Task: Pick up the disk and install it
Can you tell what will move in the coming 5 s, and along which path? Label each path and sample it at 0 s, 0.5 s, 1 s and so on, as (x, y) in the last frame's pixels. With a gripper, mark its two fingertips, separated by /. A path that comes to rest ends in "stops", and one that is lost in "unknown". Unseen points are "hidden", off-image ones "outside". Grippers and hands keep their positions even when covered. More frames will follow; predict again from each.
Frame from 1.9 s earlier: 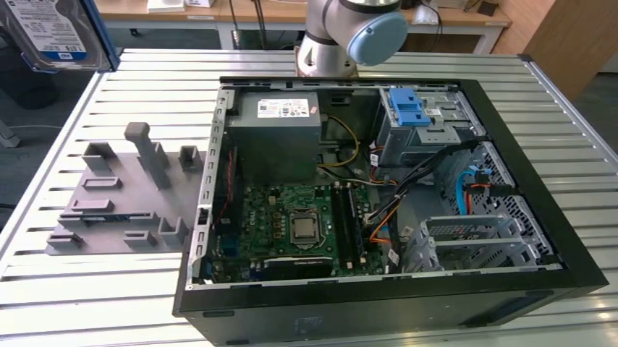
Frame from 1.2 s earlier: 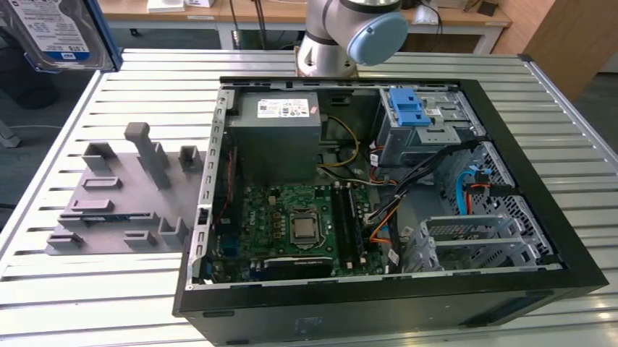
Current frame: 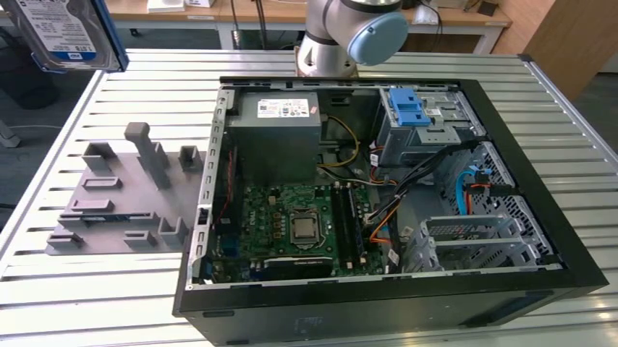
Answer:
hard disk in blue caddy: (66, 26) (67, 27) (69, 27) (70, 27) (71, 27) (71, 27) (73, 27) (74, 27) stops

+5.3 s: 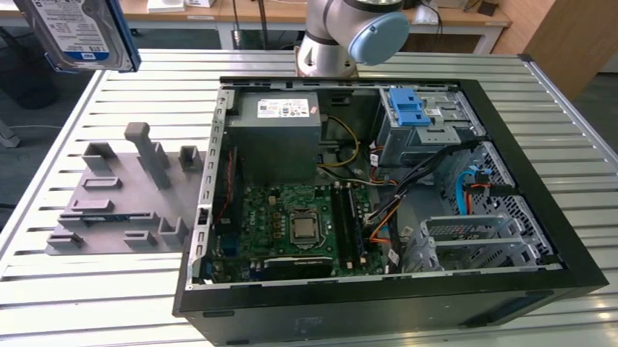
hard disk in blue caddy: (79, 27) (81, 27) (82, 27) (84, 27) (86, 27) (88, 28) (90, 29) (92, 29) (95, 30) (97, 30) (99, 31)

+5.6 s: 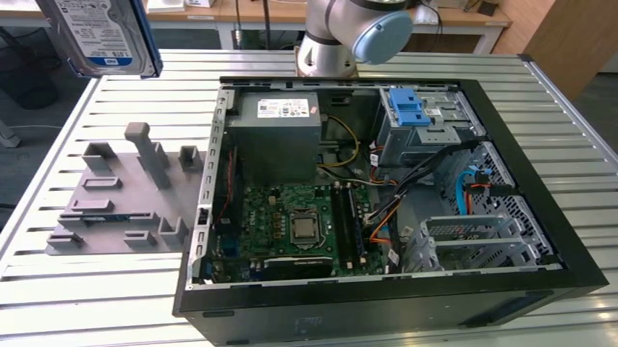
hard disk in blue caddy: (102, 32) (106, 32) (111, 32) (114, 32) (118, 32) (121, 32) (124, 32) (126, 32) (128, 32) stops

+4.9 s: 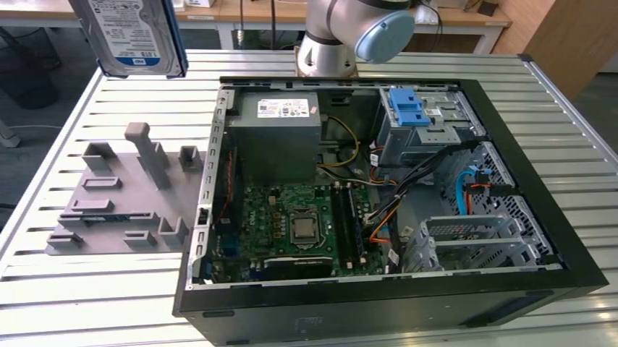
hard disk in blue caddy: (131, 32) (133, 32) (135, 32) (137, 32) (138, 32) (140, 32) stops

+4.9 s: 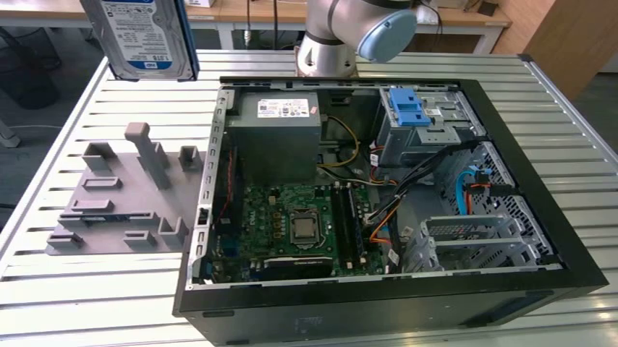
hard disk in blue caddy: (143, 35) (146, 35) (150, 35) (154, 35) (156, 35) (158, 35) (158, 36) (157, 37) (157, 38) (160, 39) (163, 40)

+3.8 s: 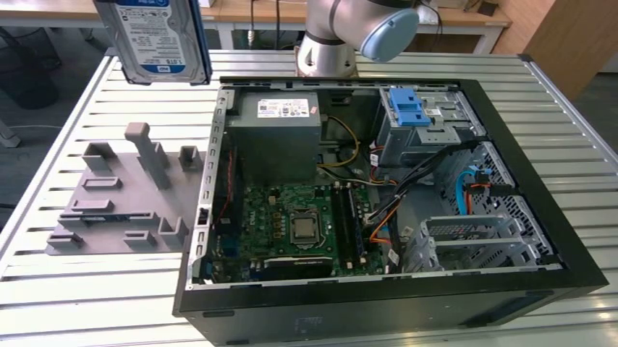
hard disk in blue caddy: (156, 38) (159, 39) (162, 40) (166, 40) (173, 40) (181, 41) (188, 41) (193, 43) (199, 44) (203, 46) (203, 50)
black robot gripper: outside outside outside (117, 5)/(123, 1) (125, 5)/(131, 1) (134, 6)/(139, 1) (142, 7)/(147, 2) (149, 8)/(153, 3) (155, 10)/(159, 4) (159, 13)/(164, 6) (159, 17)/(164, 10)

